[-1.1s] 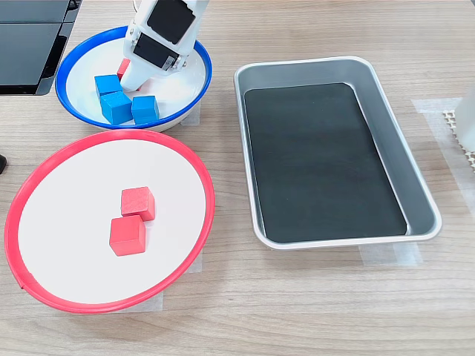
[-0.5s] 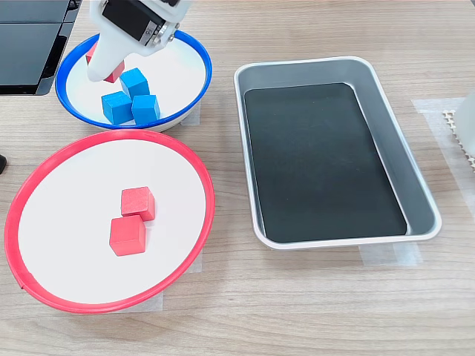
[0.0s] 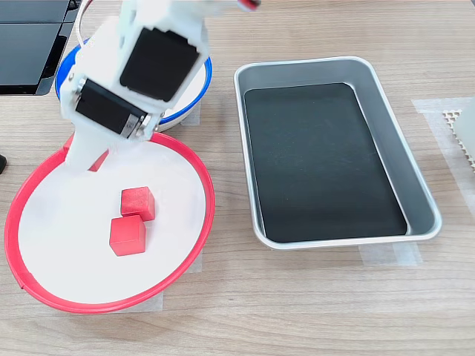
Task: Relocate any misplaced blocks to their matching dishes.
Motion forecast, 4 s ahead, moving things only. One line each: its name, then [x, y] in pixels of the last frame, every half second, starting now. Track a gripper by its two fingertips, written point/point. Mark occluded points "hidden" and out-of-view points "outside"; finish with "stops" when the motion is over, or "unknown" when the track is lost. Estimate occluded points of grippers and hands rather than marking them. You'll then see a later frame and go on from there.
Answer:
red cube: [86, 151] [97, 178] [108, 206] [110, 211] stops
gripper: [110, 167]/[109, 167] [117, 215]/[116, 215] [137, 224]/[120, 217] [103, 163]/[86, 153] [199, 75]/[199, 75] [286, 65]/[286, 65] [321, 99]/[321, 99] [326, 121]/[326, 121] [325, 124]/[325, 124]

